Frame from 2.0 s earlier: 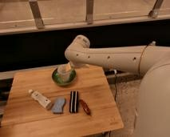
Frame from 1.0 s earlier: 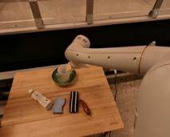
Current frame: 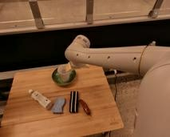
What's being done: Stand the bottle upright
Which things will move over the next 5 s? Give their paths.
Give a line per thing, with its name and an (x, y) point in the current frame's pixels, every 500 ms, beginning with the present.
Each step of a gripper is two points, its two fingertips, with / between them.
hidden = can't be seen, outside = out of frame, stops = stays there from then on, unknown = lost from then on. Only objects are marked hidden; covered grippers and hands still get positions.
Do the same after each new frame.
robot's right gripper: (69, 71)/(86, 67) (69, 71)/(86, 67) (67, 73)/(84, 67) (59, 68)/(75, 59) (48, 68)/(64, 57) (50, 69)/(66, 59) (37, 71)/(52, 59) (26, 75)/(41, 61) (24, 78)/(38, 64) (17, 84)/(29, 69) (21, 90)/(33, 77)

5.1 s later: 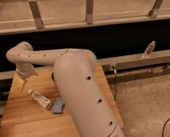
white plastic bottle: (41, 100) (41, 100) (41, 100) (41, 100) (41, 100) (41, 100) (41, 100) (40, 101) (39, 100) (40, 96) (42, 94)
robot's right gripper: (22, 91)/(35, 77) (22, 91)/(35, 78) (25, 95)/(39, 83) (25, 98)/(39, 86) (25, 101)/(38, 89) (26, 102)/(40, 91) (29, 100)/(38, 93) (33, 97)/(34, 96) (32, 96)/(32, 95) (32, 88)/(33, 87) (34, 86)/(35, 85)

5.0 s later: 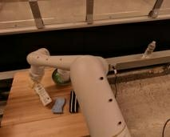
white plastic bottle: (42, 94) (43, 92) (44, 91) (45, 90) (45, 87) (43, 84) (42, 83) stops
robot's right gripper: (34, 86)/(35, 85) (35, 83)/(35, 83) (35, 80)/(36, 80) (34, 79)/(35, 78) (34, 77)/(35, 76) (31, 70)/(32, 69) (33, 71)/(34, 70) stops

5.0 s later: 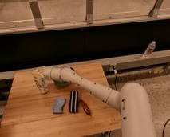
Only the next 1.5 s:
robot's right gripper: (33, 72)/(34, 70) (32, 72)/(34, 70) (29, 76)/(37, 67) (28, 79)/(38, 67)

